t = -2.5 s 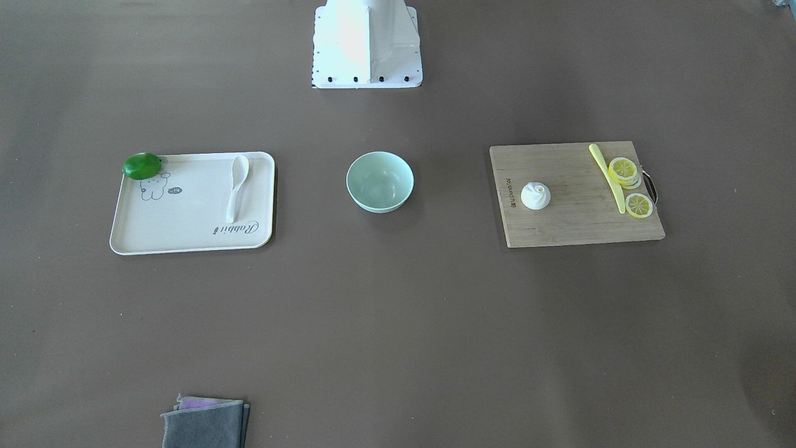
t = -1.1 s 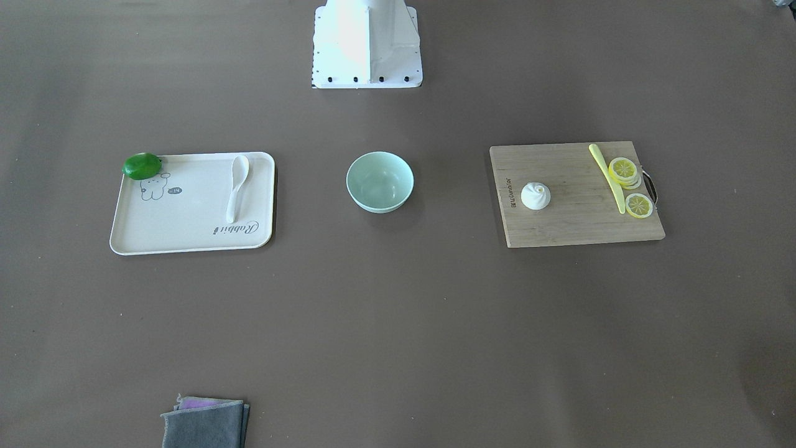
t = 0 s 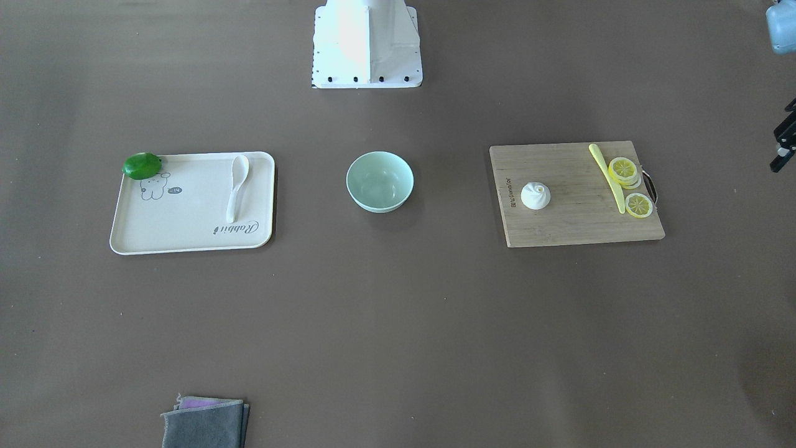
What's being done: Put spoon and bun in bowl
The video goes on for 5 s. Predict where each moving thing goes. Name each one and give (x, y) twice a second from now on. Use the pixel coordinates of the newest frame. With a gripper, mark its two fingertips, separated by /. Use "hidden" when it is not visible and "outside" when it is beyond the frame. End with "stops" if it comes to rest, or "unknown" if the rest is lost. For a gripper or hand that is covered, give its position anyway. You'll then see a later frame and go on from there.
white ceramic spoon: (236, 184) (236, 184) (236, 184) (236, 184) (236, 184) (236, 184) (236, 184) (236, 184) (236, 184) (254, 183) (281, 180)
robot's left gripper: outside/(753, 172) (718, 196)/(670, 178) (668, 198)/(623, 181) (627, 204)/(583, 189) stops
robot's right gripper: outside outside (96, 188)/(48, 189) (177, 194)/(134, 191) (228, 190)/(197, 186) (236, 195)/(214, 193) (238, 197)/(220, 196) (243, 197)/(226, 196) (240, 200)/(223, 200) (237, 201)/(228, 200) (254, 196)/(246, 196)

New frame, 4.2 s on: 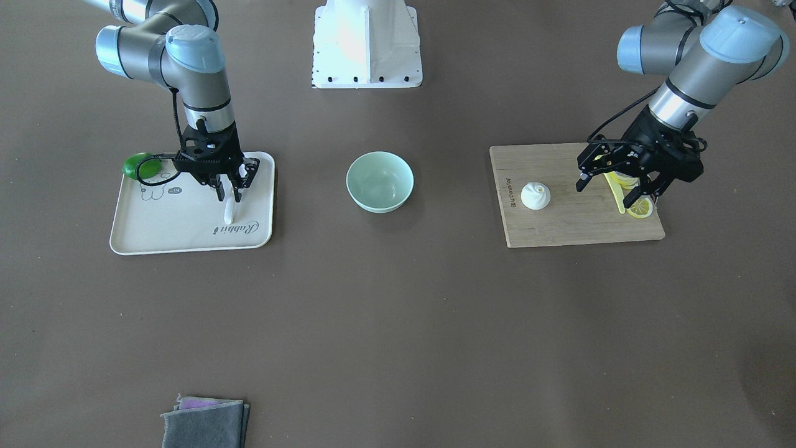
white ceramic spoon: (236, 184) (263, 182) (290, 180) (316, 179) (339, 185) (363, 191) (369, 193) stops
white steamed bun: (535, 195) (535, 195) (535, 195) (535, 195) (535, 195) (535, 195) (534, 195) (534, 195) (529, 195) (501, 191) (445, 180)
robot's left gripper: (624, 205)/(580, 190) (624, 206)/(580, 190) (624, 206)/(580, 191) (624, 206)/(580, 191) (624, 205)/(580, 190) (623, 204)/(579, 189) (602, 201)/(560, 186) (562, 196)/(522, 184) (540, 195)/(520, 190) (502, 193)/(495, 190) (421, 175)/(417, 173)
robot's right gripper: (240, 201)/(224, 200) (238, 200)/(231, 200) (268, 192)/(261, 191) (329, 191)/(322, 188) (363, 197)/(357, 194) (373, 190)/(363, 184) (363, 182)/(320, 165) (262, 179)/(205, 170) (200, 183)/(137, 182) (132, 182)/(65, 187) (6, 173)/outside

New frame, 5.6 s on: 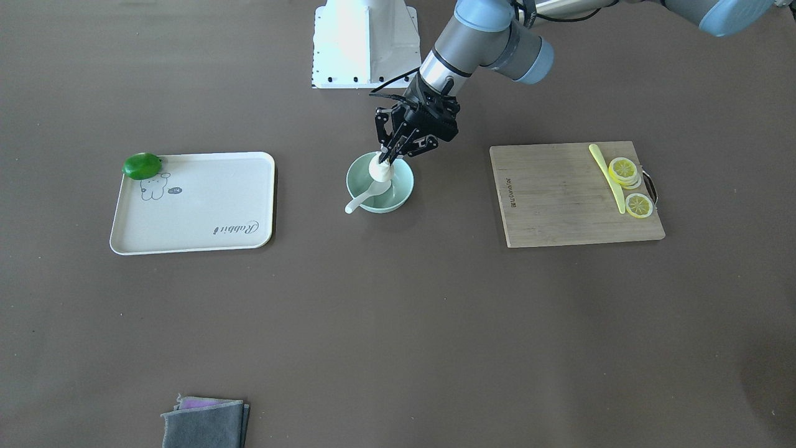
white steamed bun: (381, 168) (384, 174) (388, 181) stops
robot's left gripper: (387, 167)/(380, 164) (418, 175)/(378, 158) (524, 185)/(476, 171) (741, 195)/(680, 177) outside outside outside stops

